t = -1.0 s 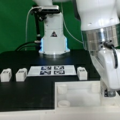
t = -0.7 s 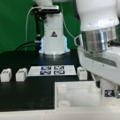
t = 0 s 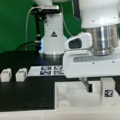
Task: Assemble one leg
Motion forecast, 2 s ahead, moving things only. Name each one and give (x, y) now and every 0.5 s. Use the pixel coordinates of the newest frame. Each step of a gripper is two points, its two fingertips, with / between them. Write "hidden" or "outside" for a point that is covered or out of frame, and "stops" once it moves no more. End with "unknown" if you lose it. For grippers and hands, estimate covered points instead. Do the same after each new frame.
white table leg with marker: (107, 91) (104, 91) (100, 91) (96, 91) (99, 91)
white square tabletop: (83, 96) (82, 96) (78, 95) (76, 94) (78, 95)
gripper: (93, 92)/(119, 91) (99, 92)/(111, 92) (94, 91)/(104, 94) (91, 91)/(101, 94) (92, 82)/(114, 87)

